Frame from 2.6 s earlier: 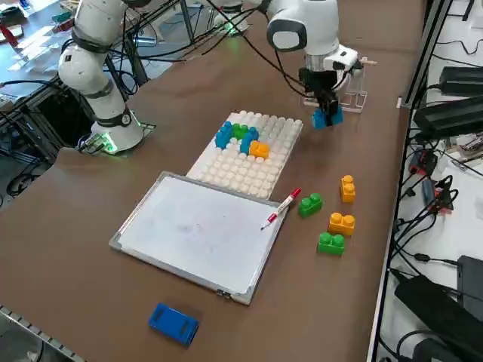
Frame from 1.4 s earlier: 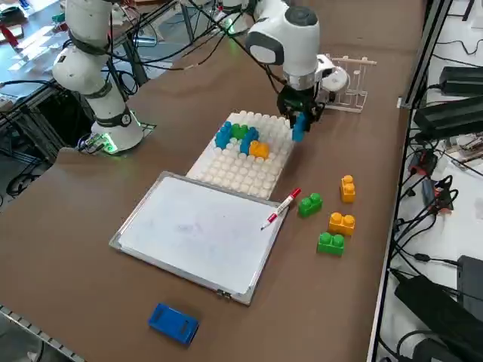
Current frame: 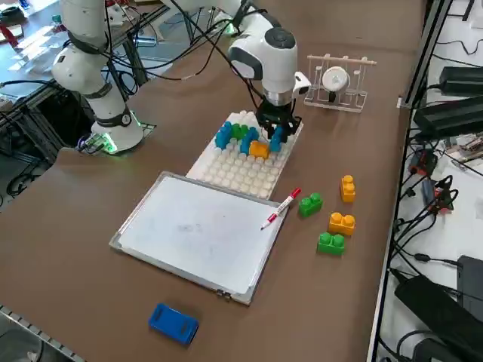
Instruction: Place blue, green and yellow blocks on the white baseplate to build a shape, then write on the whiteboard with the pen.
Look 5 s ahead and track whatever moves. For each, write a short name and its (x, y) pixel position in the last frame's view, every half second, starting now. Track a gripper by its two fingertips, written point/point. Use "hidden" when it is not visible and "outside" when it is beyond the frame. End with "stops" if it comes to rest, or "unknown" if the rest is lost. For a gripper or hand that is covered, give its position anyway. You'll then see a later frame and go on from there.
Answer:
gripper: (283, 141)/(272, 139) (284, 144)/(273, 142) (283, 145)/(272, 143) (281, 147)/(270, 144) (281, 148)/(270, 145) (281, 148)/(270, 146) (281, 149)/(270, 147) (281, 149)/(270, 147) (281, 149)/(270, 147) (286, 152)/(266, 148) (288, 153)/(264, 147)

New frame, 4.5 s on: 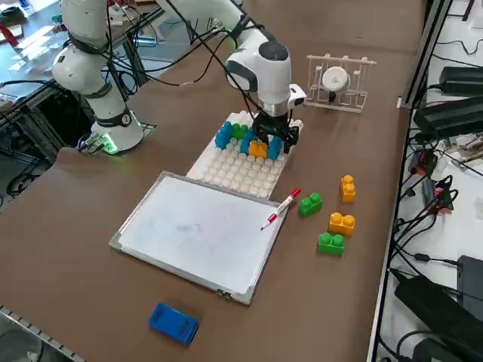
gripper: (286, 152)/(266, 148) (288, 153)/(264, 147) (290, 151)/(265, 146) (291, 141)/(266, 135) (295, 120)/(270, 113) (296, 133)/(270, 125) (279, 183)/(254, 172) (289, 204)/(261, 196) (295, 212)/(267, 204) (296, 211)/(269, 203) (297, 209)/(270, 201)

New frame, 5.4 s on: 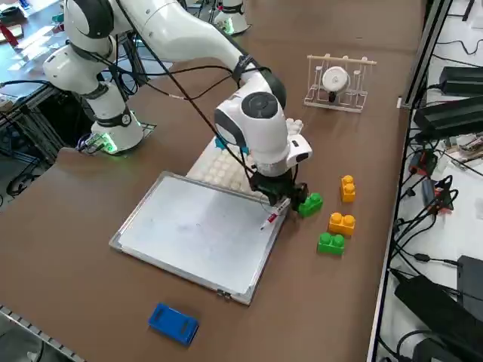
red and white marker pen: (281, 209) (283, 209) (280, 200) (273, 182) (266, 164) (241, 152) (219, 152) (209, 159) (201, 167) (193, 176) (178, 189)
gripper: (296, 208)/(273, 202) (289, 207)/(281, 205) (289, 207)/(284, 206) (288, 200)/(282, 199) (271, 162)/(265, 160) (246, 145)/(240, 143) (224, 145)/(218, 144) (211, 148)/(205, 147) (212, 158)/(206, 157) (199, 168)/(193, 167) (183, 183)/(179, 181)

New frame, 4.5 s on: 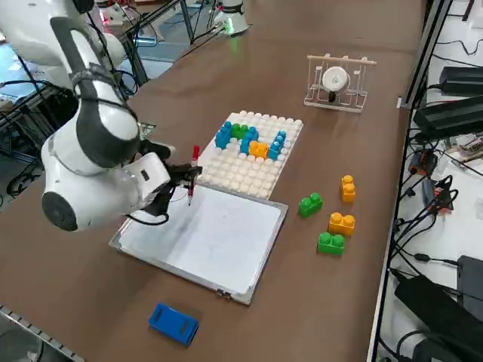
red and white marker pen: (193, 176) (178, 189) (179, 191) (180, 193) (180, 195) (179, 196) (179, 196) (180, 197) (186, 196) (198, 192) (210, 188)
gripper: (199, 168)/(193, 167) (183, 183)/(179, 181) (183, 185)/(179, 183) (185, 188)/(180, 186) (185, 189)/(180, 187) (184, 190)/(179, 188) (184, 191)/(179, 189) (184, 192)/(180, 190) (188, 191)/(183, 189) (202, 185)/(197, 183) (217, 180)/(212, 179)

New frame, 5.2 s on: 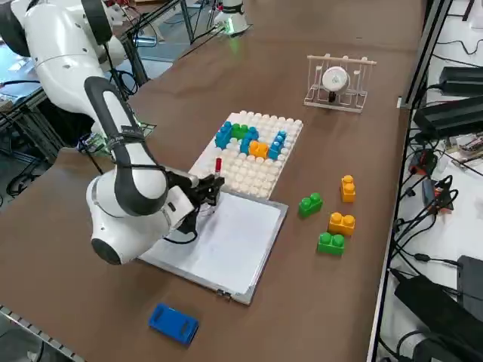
red and white marker pen: (216, 186) (218, 194) (219, 202) (229, 201) (245, 192) (247, 191) (248, 191) (249, 190) (261, 198) (270, 205) (268, 209)
gripper: (221, 179)/(216, 178) (227, 187)/(222, 185) (227, 196)/(222, 195) (231, 194)/(226, 193) (250, 183)/(245, 182) (259, 178)/(254, 177) (254, 173)/(248, 172) (253, 183)/(247, 182) (272, 186)/(266, 185) (274, 203)/(268, 202) (273, 206)/(267, 205)

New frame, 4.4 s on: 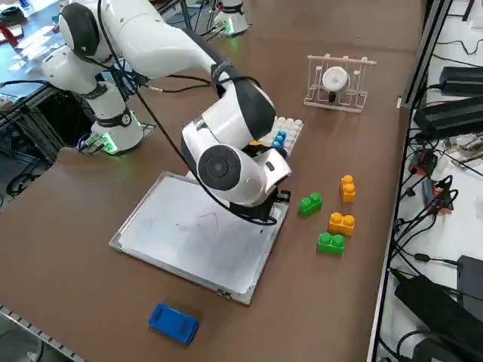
red and white marker pen: (270, 204) (269, 208) (267, 211) (265, 212) (263, 213) stops
gripper: (274, 200)/(268, 199) (273, 206)/(267, 205) (271, 207)/(265, 206) (269, 209)/(263, 208) (270, 208)/(264, 206) (282, 208)/(256, 199) (285, 193)/(256, 180) (283, 162)/(258, 142) (277, 123)/(259, 98) (272, 88)/(266, 64) (256, 60)/(265, 40)

